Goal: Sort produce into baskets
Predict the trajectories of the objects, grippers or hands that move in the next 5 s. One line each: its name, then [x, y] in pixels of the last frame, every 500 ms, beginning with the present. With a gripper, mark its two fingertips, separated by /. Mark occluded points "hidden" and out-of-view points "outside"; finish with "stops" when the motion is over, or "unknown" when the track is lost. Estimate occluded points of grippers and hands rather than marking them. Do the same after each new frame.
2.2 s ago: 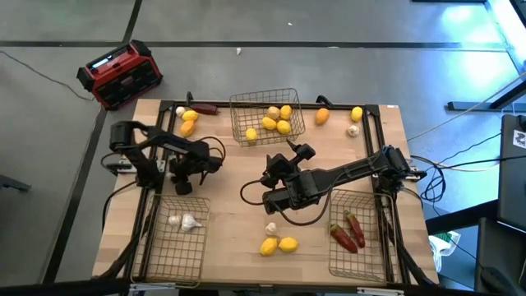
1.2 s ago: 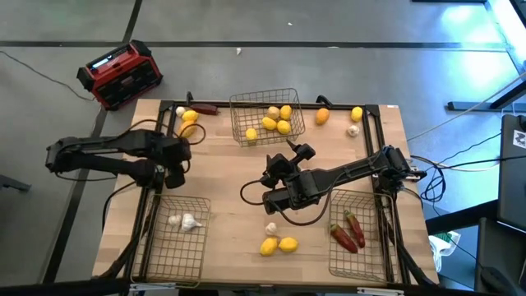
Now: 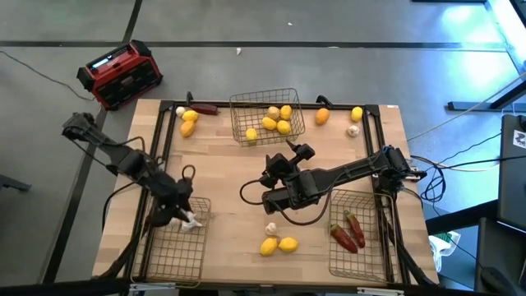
large white garlic bulb: [190, 222] [192, 217] [193, 212] [194, 210] stops
robot's left gripper: [191, 216]/[188, 222] [186, 220]/[184, 226] [179, 211]/[178, 217] [181, 207]/[179, 218] [182, 209]/[179, 220] [192, 193]/[190, 204] [202, 179]/[202, 192] stops
robot's right gripper: [268, 154]/[287, 140] [268, 153]/[287, 139] [268, 153]/[287, 139] [268, 153]/[287, 139] [267, 154]/[286, 140] [260, 163]/[277, 147] [256, 188]/[269, 168] [266, 216]/[275, 196] [275, 236]/[281, 217] [271, 236]/[276, 221] [273, 240]/[278, 227]

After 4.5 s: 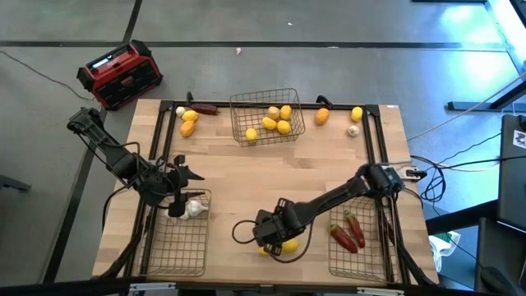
small white garlic bulb: hidden hidden hidden hidden hidden hidden hidden [247, 203] [241, 202] [234, 201] [231, 200]
robot's left gripper: [204, 181]/[204, 193] [204, 181]/[204, 193] [204, 181]/[204, 193] [204, 181]/[204, 193] [204, 181]/[204, 193] [204, 181]/[204, 193] [207, 184]/[206, 197] [217, 194]/[216, 207] [230, 192]/[230, 212] [233, 191]/[233, 211] [234, 197]/[233, 209]
robot's right gripper: [271, 236]/[276, 221] [273, 240]/[278, 227] [276, 234]/[280, 220] [274, 233]/[279, 220] [274, 228]/[276, 223] [275, 221]/[276, 220] [267, 206]/[268, 205] [246, 203]/[247, 201] [240, 200]/[240, 198] [237, 201]/[238, 200] [236, 202]/[236, 200]

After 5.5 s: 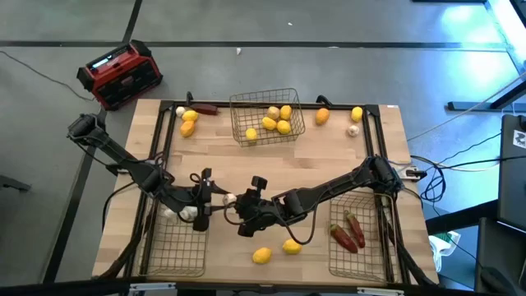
small white garlic bulb: [229, 200] [203, 198] [178, 212] [180, 215] [180, 218] [181, 222] [182, 225] [181, 224] [184, 222] stops
robot's left gripper: [231, 196]/[230, 206] [204, 195]/[202, 205] [185, 211]/[182, 221] [185, 210]/[183, 220] [188, 211]/[186, 221] [187, 209]/[185, 218] [186, 212]/[184, 221] [183, 208]/[181, 218] [183, 208]/[181, 219] [184, 209]/[182, 219] [184, 212]/[181, 223]

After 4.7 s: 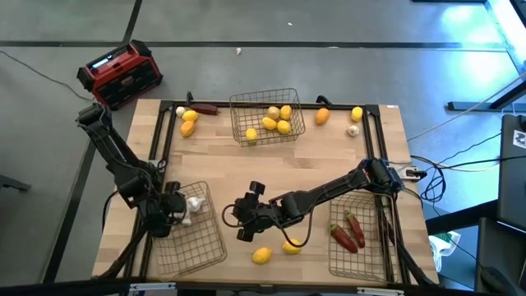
gold wire basket: [185, 230] [185, 230] [178, 228] [173, 229] stops
robot's left gripper: [184, 210]/[181, 221] [176, 222]/[173, 232] [158, 221]/[155, 231] [153, 218]/[151, 229] [164, 216]/[162, 227] [166, 215]/[164, 226] [166, 215]/[164, 226] [167, 215]/[165, 225] [167, 214]/[166, 225] [169, 214]/[167, 225] [180, 209]/[177, 220]
robot's right gripper: [232, 212]/[235, 202] [232, 212]/[235, 202] [233, 212]/[236, 202] [234, 213]/[237, 202] [263, 236]/[264, 225] [273, 247]/[275, 233] [289, 255]/[293, 240] [293, 255]/[296, 240] [293, 248]/[295, 238] [286, 232]/[289, 222] [283, 194]/[286, 184]

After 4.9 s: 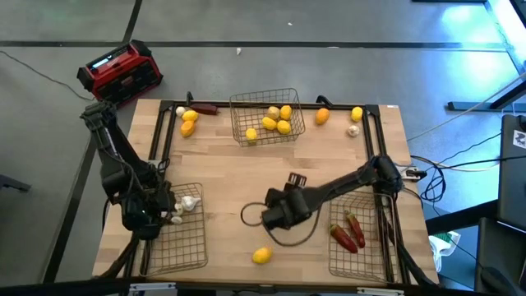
robot's left gripper: [177, 212]/[174, 223] [194, 184]/[194, 195] [198, 184]/[200, 196] [201, 187]/[203, 198] stops
robot's right gripper: [283, 201]/[287, 191] [283, 161]/[287, 152] [277, 127]/[284, 120] [270, 122]/[277, 117] [269, 124]/[277, 118] [267, 126]/[278, 118] [257, 124]/[268, 115] [242, 165]/[247, 151] [244, 155]/[250, 143] [247, 147]/[253, 135] [243, 169]/[248, 155]

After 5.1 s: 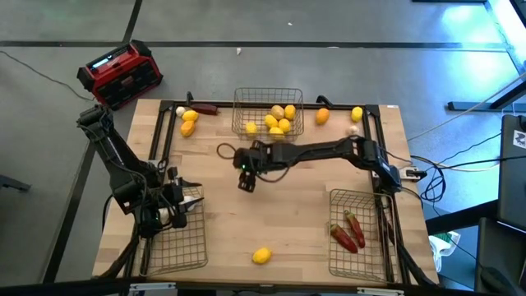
yellow lemon: [261, 256] [261, 256] [261, 256] hidden [245, 270] [243, 266] [244, 265] [244, 266] [243, 269] [239, 261] [240, 261]
robot's right gripper: [241, 173]/[246, 159] [244, 199]/[248, 184] [265, 242]/[266, 225] [267, 261]/[265, 244] [262, 264]/[260, 247] [263, 263]/[260, 246] [259, 266]/[257, 249] [246, 278]/[245, 260] [244, 281]/[245, 263] [243, 273]/[243, 255] [242, 270]/[241, 252]

